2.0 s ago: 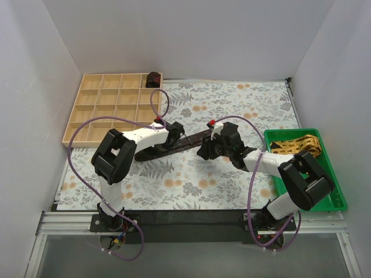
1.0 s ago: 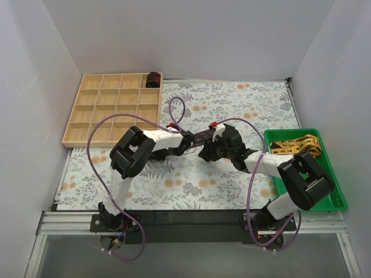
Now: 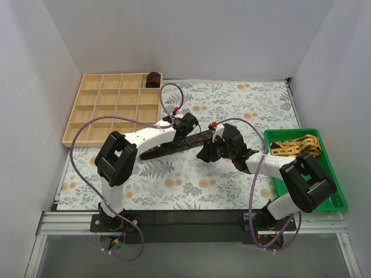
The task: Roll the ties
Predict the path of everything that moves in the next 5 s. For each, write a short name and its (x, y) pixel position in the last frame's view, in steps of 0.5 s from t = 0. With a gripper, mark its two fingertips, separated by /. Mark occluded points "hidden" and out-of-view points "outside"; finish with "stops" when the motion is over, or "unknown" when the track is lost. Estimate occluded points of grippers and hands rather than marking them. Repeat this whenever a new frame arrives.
dark brown patterned tie: (182, 144) (188, 143) (191, 142) (194, 141) stops
robot's left gripper: (154, 142)/(163, 146) (128, 144)/(146, 142) (136, 155)/(151, 150) (148, 158)/(160, 151) (149, 159)/(161, 153) (151, 157)/(162, 150) (153, 156)/(162, 150) (153, 157)/(161, 152) (154, 156)/(161, 150) (155, 155)/(159, 152) (155, 153)/(158, 151)
robot's right gripper: (197, 155)/(202, 153) (183, 150)/(187, 147) (170, 151)/(176, 148) (167, 149)/(173, 146) (164, 148)/(170, 147) (162, 152)/(166, 151) (161, 152)/(163, 151) (163, 150)/(166, 150) (164, 151)/(166, 151) (164, 151)/(166, 151) (166, 152)/(170, 151)

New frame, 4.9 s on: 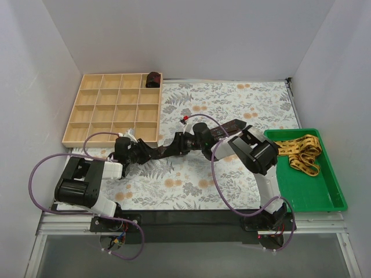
dark brown patterned tie: (198, 140) (190, 143) (184, 148) (183, 149) (183, 150) (183, 151) (183, 151) (186, 152) (186, 153) (188, 154) (192, 155)
robot's left gripper: (155, 154)/(158, 151) (142, 154)/(147, 152) (135, 165)/(140, 164) (134, 164)/(139, 163) (132, 160)/(137, 158) (130, 156)/(135, 154) (135, 151)/(140, 151) (145, 149)/(150, 151) (143, 150)/(147, 152) (147, 152)/(151, 154) (155, 153)/(160, 155)
robot's right gripper: (165, 152)/(169, 151) (177, 144)/(183, 142) (181, 144)/(187, 142) (176, 149)/(180, 147) (180, 149)/(181, 149) (180, 150)/(181, 150) (179, 150)/(181, 150) (179, 151)/(181, 150) (179, 152)/(181, 152) (180, 153)/(182, 152) (184, 154)/(190, 152)

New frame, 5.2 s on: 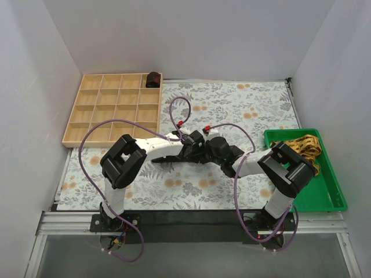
dark brown patterned tie: (195, 156) (192, 152) (193, 152) (194, 151) (194, 151) (194, 151) (199, 147) (204, 141) stops
robot's left gripper: (159, 153)/(163, 155) (155, 151)/(160, 153) (157, 150)/(162, 152) (161, 148)/(167, 150) (161, 147)/(170, 151) (167, 139)/(181, 143) (146, 144)/(161, 146) (161, 139)/(176, 152) (170, 143)/(180, 159) (175, 147)/(180, 156) (174, 146)/(181, 159)
robot's right gripper: (190, 154)/(196, 153) (201, 152)/(206, 152) (204, 151)/(208, 151) (203, 150)/(206, 150) (206, 151)/(210, 150) (206, 152)/(209, 152) (213, 147)/(217, 148) (214, 142)/(222, 140) (214, 138)/(224, 134) (210, 141)/(221, 137) (203, 145)/(212, 141)

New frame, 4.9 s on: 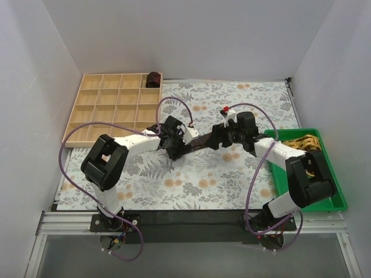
dark brown patterned tie: (204, 141) (208, 140) (208, 140) (206, 140) (205, 141) (203, 141) (201, 144) (197, 147) (194, 152) (190, 157) (186, 158)
robot's left gripper: (175, 147)/(181, 157) (168, 130)/(182, 142) (155, 148)/(171, 151) (161, 152)/(176, 152) (163, 155)/(174, 152) (167, 155)/(175, 152) (169, 155)/(174, 152) (167, 159)/(170, 158) (159, 169)/(162, 169) (150, 163)/(153, 162) (147, 163)/(150, 162)
robot's right gripper: (205, 144)/(215, 140) (189, 147)/(197, 144) (179, 145)/(185, 143) (178, 149)/(180, 148) (176, 150)/(178, 150) (176, 149)/(177, 149) (176, 149)/(177, 149) (180, 145)/(184, 144) (197, 149)/(204, 146) (202, 155)/(209, 154) (200, 156)/(207, 155)

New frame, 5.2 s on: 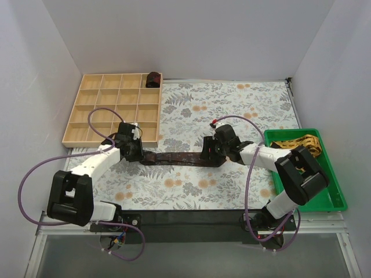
dark brown patterned tie: (184, 159) (178, 156) (172, 154) (173, 154) (179, 154) (184, 154) (187, 153) stops
robot's left gripper: (140, 159)/(144, 159) (126, 154)/(131, 154) (127, 153)/(131, 154) (137, 153)/(141, 155) (146, 152)/(149, 155) (151, 152)/(153, 154) (155, 150)/(158, 153) (155, 150)/(157, 152) (152, 146)/(155, 148) stops
robot's right gripper: (201, 157)/(210, 156) (206, 155)/(217, 153) (207, 155)/(218, 153) (209, 158)/(219, 157) (210, 157)/(216, 157) (213, 158)/(216, 158) (214, 158)/(215, 158) (211, 152)/(214, 152) (209, 155)/(210, 156) stops

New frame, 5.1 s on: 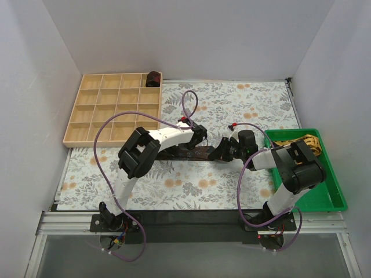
robot's left gripper: (153, 148)/(156, 150) (156, 151)/(160, 154) (163, 152)/(170, 157) (169, 142)/(182, 148) (138, 137)/(155, 138) (128, 151)/(144, 150) (130, 150)/(145, 150) (134, 152)/(149, 151) (140, 162)/(154, 159) (141, 159)/(154, 156) (142, 159)/(155, 155)
robot's right gripper: (208, 156)/(210, 156) (208, 156)/(210, 156) (208, 155)/(210, 156) (209, 154)/(211, 155) (191, 147)/(199, 139) (166, 155)/(168, 138) (160, 159)/(160, 142) (160, 160)/(160, 150) (159, 163)/(159, 153) (161, 151)/(165, 138) (163, 149)/(172, 145)

